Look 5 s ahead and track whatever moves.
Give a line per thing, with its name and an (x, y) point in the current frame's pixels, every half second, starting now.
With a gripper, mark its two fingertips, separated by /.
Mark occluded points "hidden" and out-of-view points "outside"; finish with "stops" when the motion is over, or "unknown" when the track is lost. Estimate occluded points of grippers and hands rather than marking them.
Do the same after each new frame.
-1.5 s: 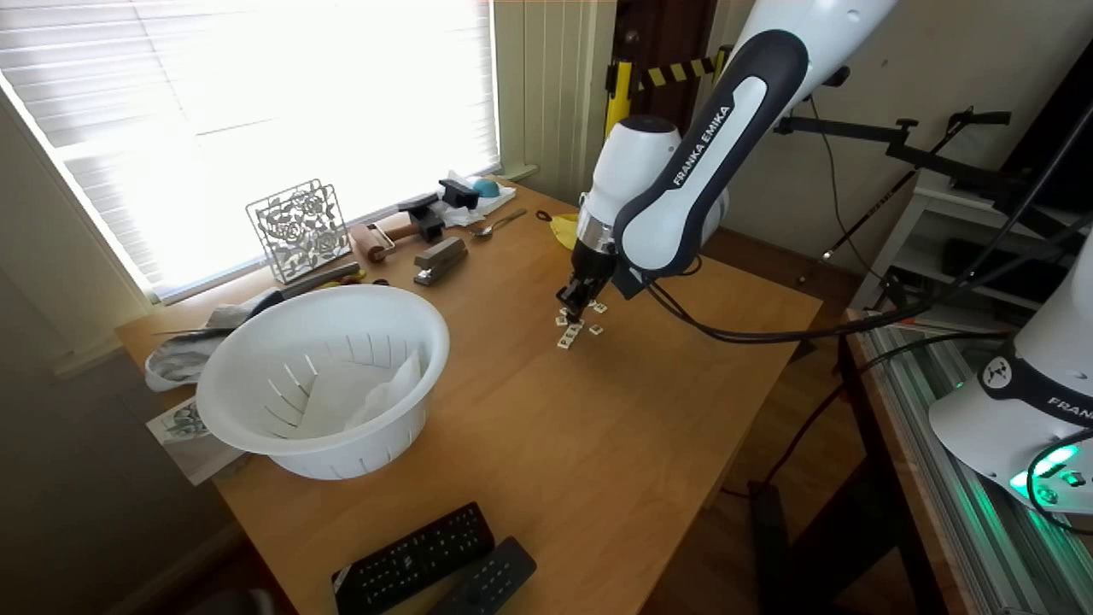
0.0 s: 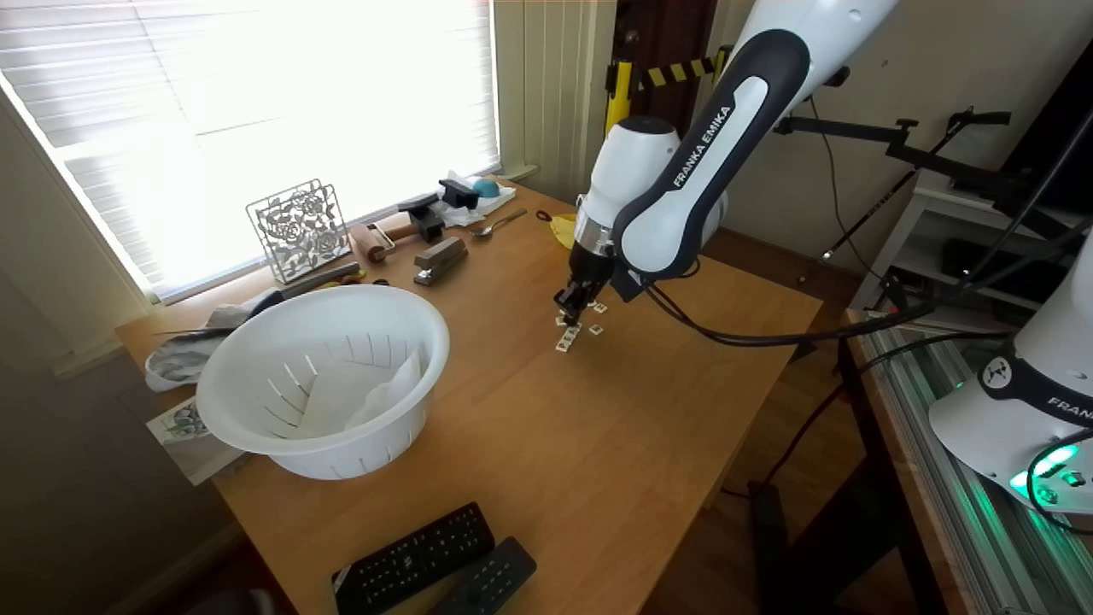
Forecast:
white letter tile: (562, 319) (562, 319) (562, 319) (562, 319) (562, 319) (560, 319) (572, 306) (581, 297) stops
gripper: (569, 323)/(569, 324) (565, 314)/(564, 314) (563, 313)/(562, 313) (562, 316)/(562, 316) (558, 317)/(558, 317) (556, 317)/(556, 317) (568, 303)/(567, 303) (578, 294)/(578, 294) (580, 299)/(580, 299) (601, 317)/(600, 317) (600, 324)/(599, 324)

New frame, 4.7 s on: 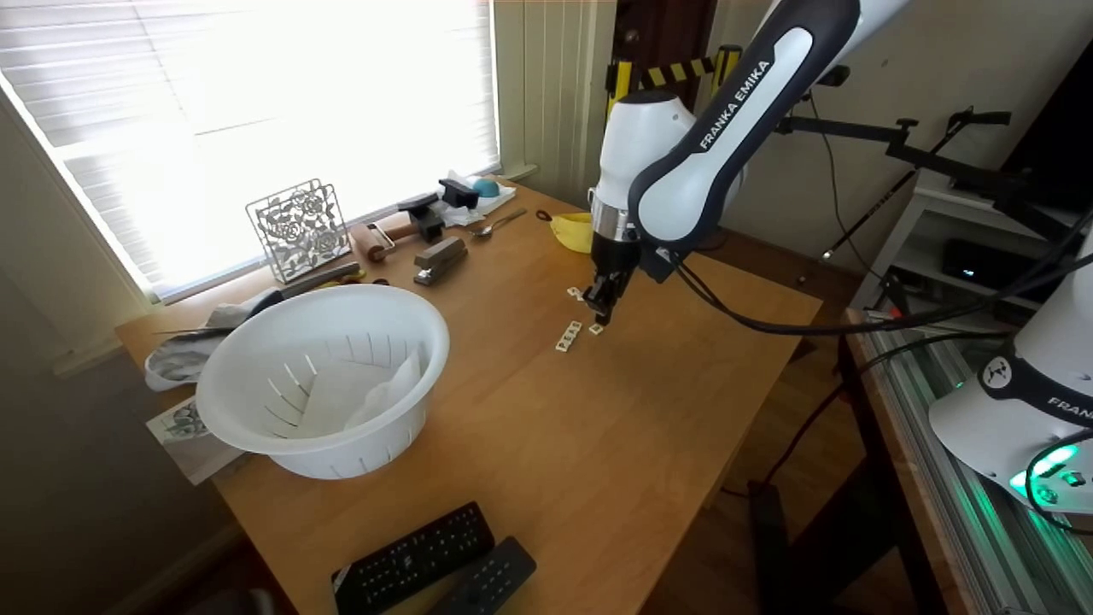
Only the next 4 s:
gripper: (602, 323)/(602, 323) (600, 325)/(600, 326) (597, 326)/(597, 327) (596, 322)/(596, 323) (606, 302)/(606, 302) (592, 298)/(592, 299) (575, 317)/(575, 317) (576, 316)/(566, 326) (584, 300)/(563, 323)

